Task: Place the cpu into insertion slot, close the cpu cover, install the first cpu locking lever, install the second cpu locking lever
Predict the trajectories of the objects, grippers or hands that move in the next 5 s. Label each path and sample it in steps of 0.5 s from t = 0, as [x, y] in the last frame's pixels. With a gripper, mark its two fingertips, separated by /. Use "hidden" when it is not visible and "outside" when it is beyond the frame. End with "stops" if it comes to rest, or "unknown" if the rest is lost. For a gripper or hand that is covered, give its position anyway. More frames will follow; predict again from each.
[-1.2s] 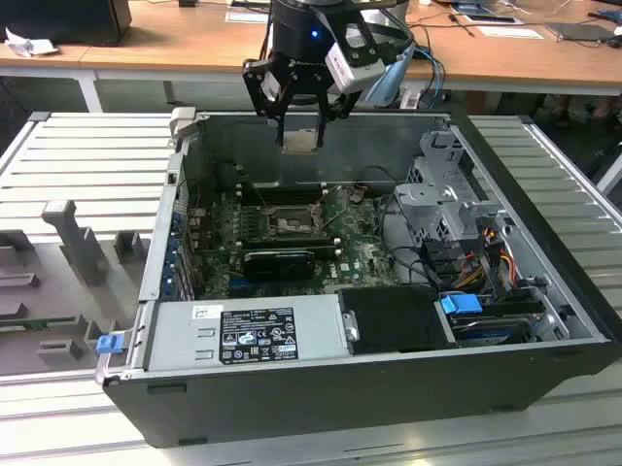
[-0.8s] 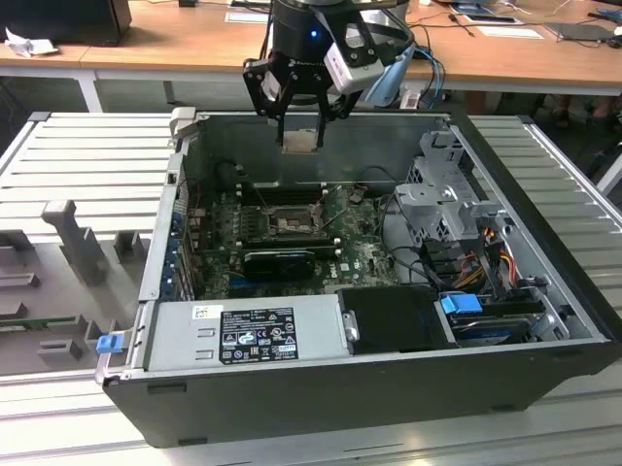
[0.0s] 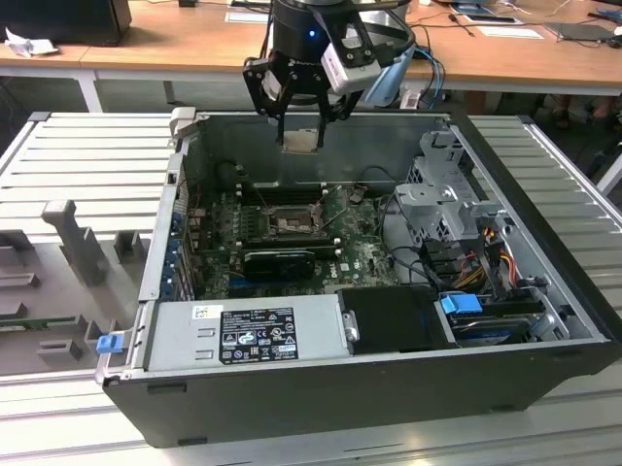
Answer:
gripper: [317, 145]/[283, 143] [317, 146]/[284, 143] [317, 146]/[284, 143] [318, 146]/[285, 142] [319, 148]/[286, 143] [319, 149]/[287, 143] [320, 150]/[288, 143] [320, 154]/[288, 145] [320, 156]/[288, 148] stops

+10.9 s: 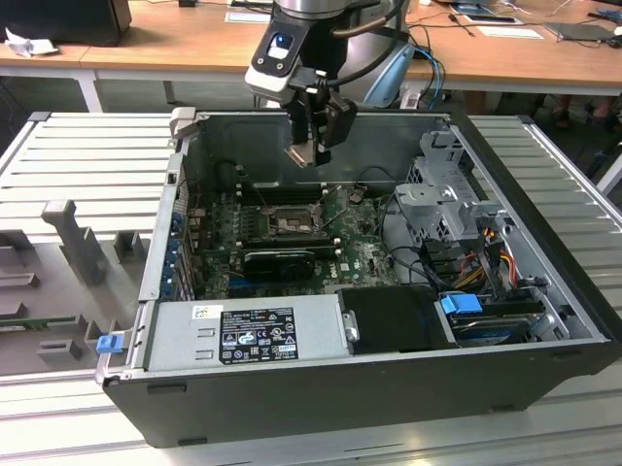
silver square CPU chip: [307, 153] [308, 153] [308, 154] [308, 154] [309, 155] [309, 156] [310, 157] [310, 158] [311, 160] [311, 164] [310, 170]
gripper: [320, 165]/[302, 147] [319, 166]/[303, 147] [319, 166]/[304, 148] [319, 167]/[305, 148] [318, 168]/[305, 148] [317, 169]/[307, 149] [316, 171]/[309, 151] [316, 172]/[309, 152] [315, 174]/[310, 154] [315, 179]/[309, 159] [314, 184]/[309, 163]

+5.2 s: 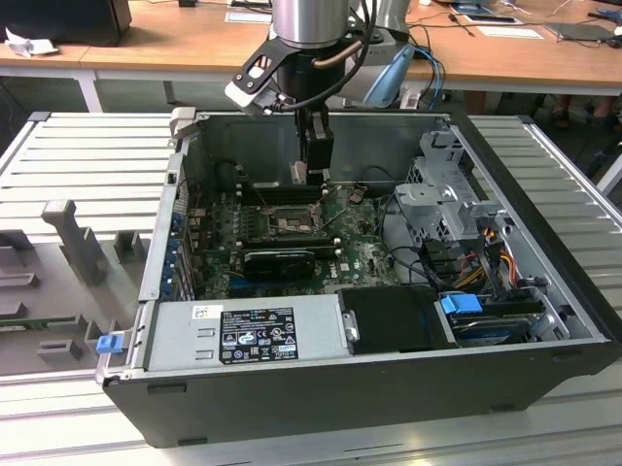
silver square CPU chip: [310, 172] [310, 175] [310, 178] [309, 181] [308, 185] [307, 190] [306, 194] [306, 199] [300, 203] [294, 207] [294, 210]
gripper: [314, 185]/[309, 165] [314, 189]/[309, 169] [313, 192]/[308, 172] [313, 195]/[308, 175] [312, 202]/[307, 181] [311, 204]/[306, 184] [310, 208]/[305, 188] [309, 213]/[305, 192] [301, 219]/[297, 198] [296, 222]/[292, 202] [296, 226]/[292, 206]

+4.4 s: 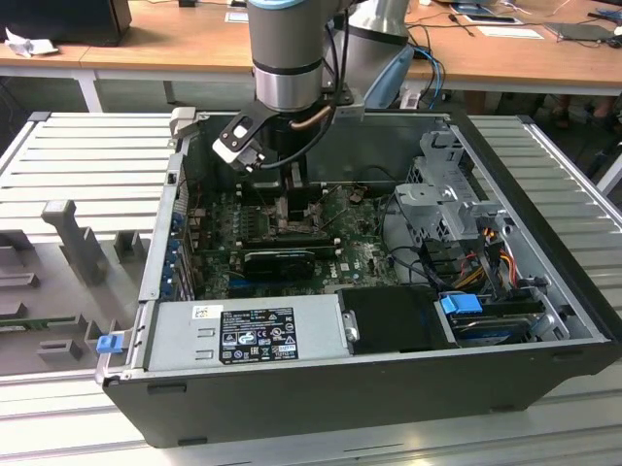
silver square CPU chip: [294, 207] [294, 210] [294, 212] [294, 213] [294, 215] stops
gripper: [296, 222]/[292, 201] [296, 225]/[292, 205] [296, 227]/[292, 207] [296, 228]/[292, 208] [296, 230]/[292, 210] stops

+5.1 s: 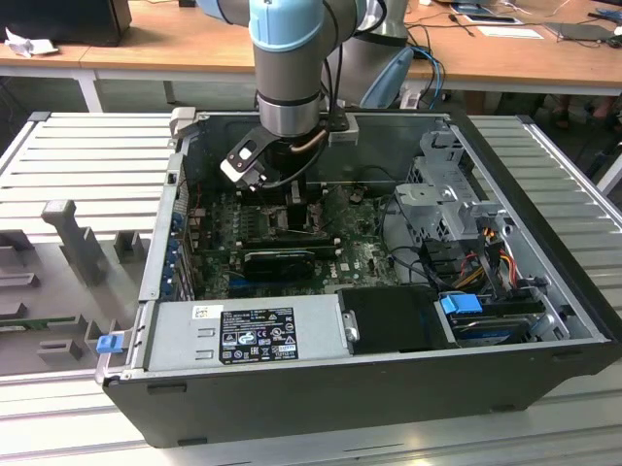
gripper: [296, 235]/[293, 212] [296, 232]/[293, 209] [296, 223]/[294, 212] [295, 215]/[295, 215] [295, 212]/[295, 212] [299, 211]/[299, 211] [310, 211]/[310, 211] [315, 210]/[315, 210] [316, 197]/[316, 197] [321, 192]/[321, 192] [344, 191]/[344, 191]

